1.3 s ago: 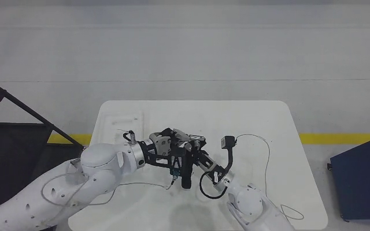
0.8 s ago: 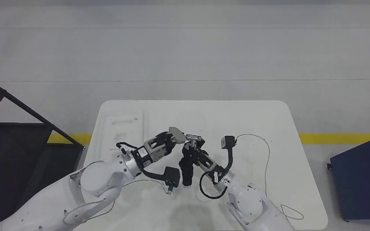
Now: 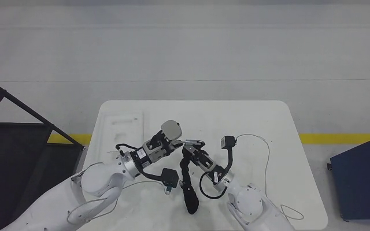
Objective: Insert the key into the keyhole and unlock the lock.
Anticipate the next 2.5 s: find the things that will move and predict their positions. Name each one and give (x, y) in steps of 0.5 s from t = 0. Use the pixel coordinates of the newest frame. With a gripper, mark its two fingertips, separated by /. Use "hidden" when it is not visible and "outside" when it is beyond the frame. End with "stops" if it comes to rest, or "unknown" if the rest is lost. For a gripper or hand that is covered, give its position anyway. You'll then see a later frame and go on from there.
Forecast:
black fabric-sleeved chain lock: (190, 173) (190, 173) (197, 162) (208, 144) (202, 149) (202, 152)
silver keys on a ring: (178, 143) (178, 146) (188, 138) (197, 125) (185, 136) (186, 144)
robot's left gripper: (177, 124)/(182, 144) (162, 113)/(172, 138) (143, 103)/(161, 139) (114, 98)/(143, 136) stops
robot's right gripper: (184, 143)/(184, 143) (184, 143)/(184, 143) (201, 125)/(201, 125) (207, 113)/(207, 113) (191, 129)/(191, 129) (194, 137)/(195, 138)

